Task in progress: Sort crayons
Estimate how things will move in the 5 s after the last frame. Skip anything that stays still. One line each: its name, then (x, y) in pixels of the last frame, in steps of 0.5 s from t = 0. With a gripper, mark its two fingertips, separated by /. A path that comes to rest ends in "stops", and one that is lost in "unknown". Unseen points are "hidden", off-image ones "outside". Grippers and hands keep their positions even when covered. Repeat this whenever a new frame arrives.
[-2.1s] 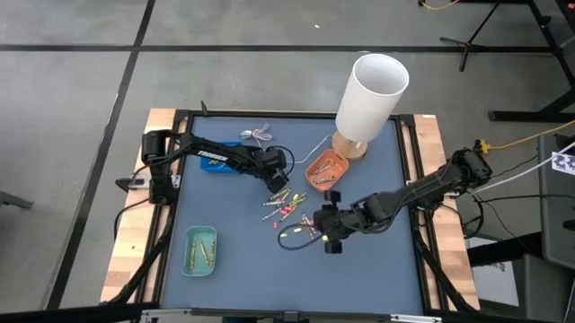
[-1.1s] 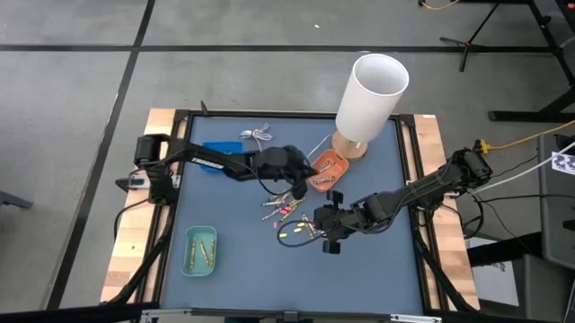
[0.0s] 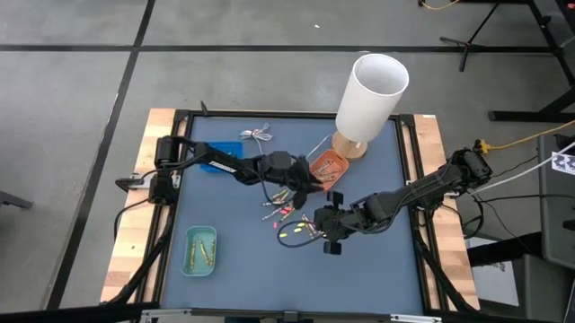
robot's left gripper: (324, 186)/(324, 190) (315, 217)/(314, 220) (312, 231)/(311, 235) (316, 233)/(315, 236) (312, 230)/(311, 233) (308, 226)/(307, 229) (307, 226)/(307, 226) (305, 221)/(305, 222) (269, 226)/(269, 227) (239, 246)/(240, 247) (229, 252)/(230, 253)

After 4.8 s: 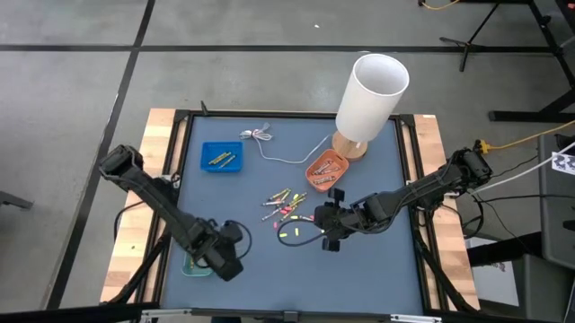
robot's left gripper: (231, 253)/(231, 253) (218, 247)/(218, 247) (197, 248)/(198, 249) (197, 248)/(197, 248) (195, 246)/(200, 251) (197, 246)/(202, 251) (208, 243)/(213, 248) (226, 232)/(230, 237) (240, 224)/(244, 230) (247, 217)/(251, 223) (254, 211)/(258, 217)
robot's right gripper: (315, 223)/(316, 215) (311, 221)/(312, 212) (309, 222)/(310, 214) (307, 223)/(309, 215) (304, 220)/(305, 212) (305, 221)/(306, 213) (305, 221)/(305, 218) (305, 221)/(305, 220) (304, 216)/(304, 215) (321, 182)/(321, 182) (326, 172)/(326, 171)

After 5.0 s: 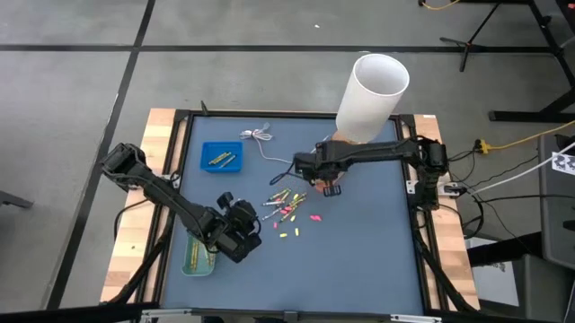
white crayon: (271, 214) (271, 214) (271, 214) hidden hidden hidden hidden hidden hidden hidden (327, 174)
robot's left gripper: (254, 211)/(258, 217) (258, 208)/(261, 214) (266, 205)/(269, 211) (270, 197)/(273, 203) (274, 201)/(277, 207) (272, 209)/(274, 215) (271, 213)/(274, 219) (272, 215)/(273, 217) (273, 215)/(273, 215) (293, 210)/(293, 210) (320, 177)/(321, 177)
robot's right gripper: (326, 172)/(326, 171) (328, 169)/(327, 163) (325, 169)/(324, 161) (336, 171)/(335, 163) (345, 166)/(346, 158) (358, 161)/(360, 152) (377, 172)/(380, 164) (358, 180)/(361, 173) (343, 179)/(346, 172) (338, 179)/(341, 172) (337, 177)/(339, 171)

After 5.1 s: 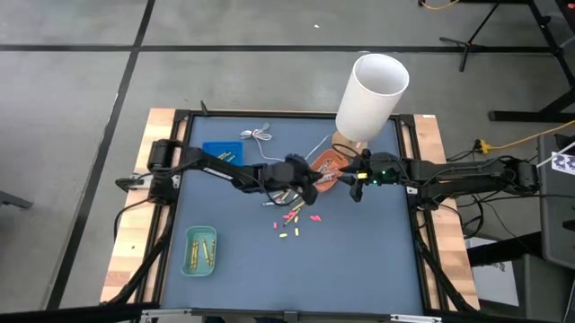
robot's left gripper: (322, 174)/(322, 174) (320, 171)/(322, 173) (319, 170)/(322, 174) (315, 174)/(317, 179) (294, 185)/(296, 190) (278, 189)/(280, 193) (278, 192)/(280, 196) (278, 193)/(279, 195) (278, 190)/(278, 190) (256, 167)/(256, 167) (230, 151)/(230, 152)

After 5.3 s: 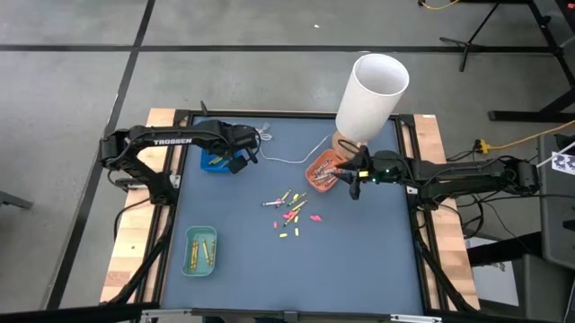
yellow-green crayon: (298, 206) (298, 206) (298, 206) (298, 206) (298, 206) (298, 206) (298, 206) (297, 206) (294, 205) (283, 201) (260, 179)
robot's left gripper: (228, 147)/(229, 148) (230, 145)/(233, 148) (233, 144)/(236, 147) (234, 143)/(236, 146) (234, 143)/(237, 146) (235, 143)/(237, 146) (235, 143)/(237, 146) (235, 144)/(237, 147) (240, 163)/(242, 166) (238, 190)/(240, 194) (232, 214)/(233, 218)
robot's right gripper: (333, 174)/(335, 166) (328, 169)/(329, 162) (314, 195)/(313, 187) (303, 204)/(303, 196) (303, 207)/(302, 199) (305, 205)/(305, 197) (304, 208)/(303, 201) (304, 207)/(304, 204) (304, 206)/(304, 204) (295, 202)/(295, 201) (269, 183)/(269, 181)

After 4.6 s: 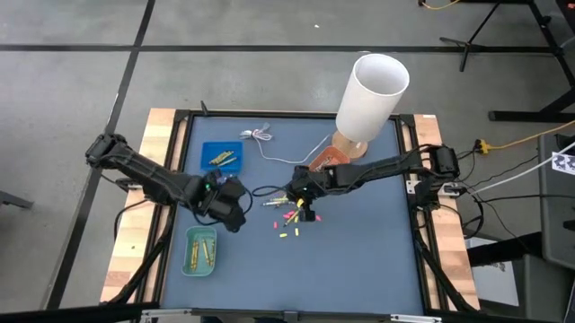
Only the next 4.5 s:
yellow-green crayon: (279, 200) (255, 174) (243, 152) (233, 151) (225, 149) (227, 149) (227, 155) stops
robot's left gripper: (237, 195)/(239, 199) (231, 218)/(232, 222) (229, 223)/(231, 227) (231, 224)/(232, 228) (231, 225)/(233, 229) (231, 225)/(233, 229) (232, 223)/(234, 227) (237, 217)/(238, 221) (249, 208)/(250, 212) (269, 202)/(270, 206)
robot's right gripper: (290, 200)/(290, 199) (265, 176)/(265, 174) (250, 155)/(250, 153) (233, 155)/(234, 153) (233, 151)/(233, 150) (235, 151)/(235, 149) (234, 155)/(236, 146) (247, 156)/(248, 147) (276, 156)/(277, 146) (309, 171)/(309, 160)

